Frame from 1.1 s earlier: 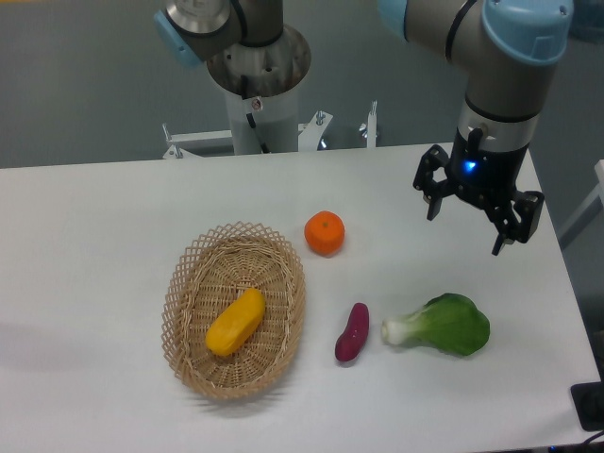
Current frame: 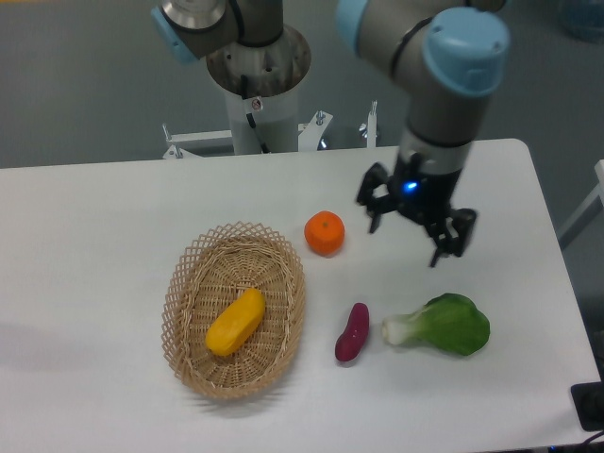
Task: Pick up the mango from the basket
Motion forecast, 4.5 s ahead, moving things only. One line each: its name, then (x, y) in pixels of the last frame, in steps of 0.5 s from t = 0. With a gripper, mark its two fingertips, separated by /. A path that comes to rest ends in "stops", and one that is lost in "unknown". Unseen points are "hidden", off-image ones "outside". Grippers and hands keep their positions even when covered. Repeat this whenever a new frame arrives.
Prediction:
yellow mango: (236, 322) (236, 322) (236, 322) (236, 322) (236, 322) (235, 322) (237, 323) (257, 322) (332, 299) (412, 265)
gripper: (430, 261)/(374, 230) (333, 293)/(280, 267) (272, 328)/(224, 306) (254, 335)/(211, 310) (250, 335)/(208, 310) (245, 339)/(214, 321) (240, 338)/(220, 325) (256, 340)/(235, 326) (339, 315)/(313, 300) (437, 273)/(411, 255)

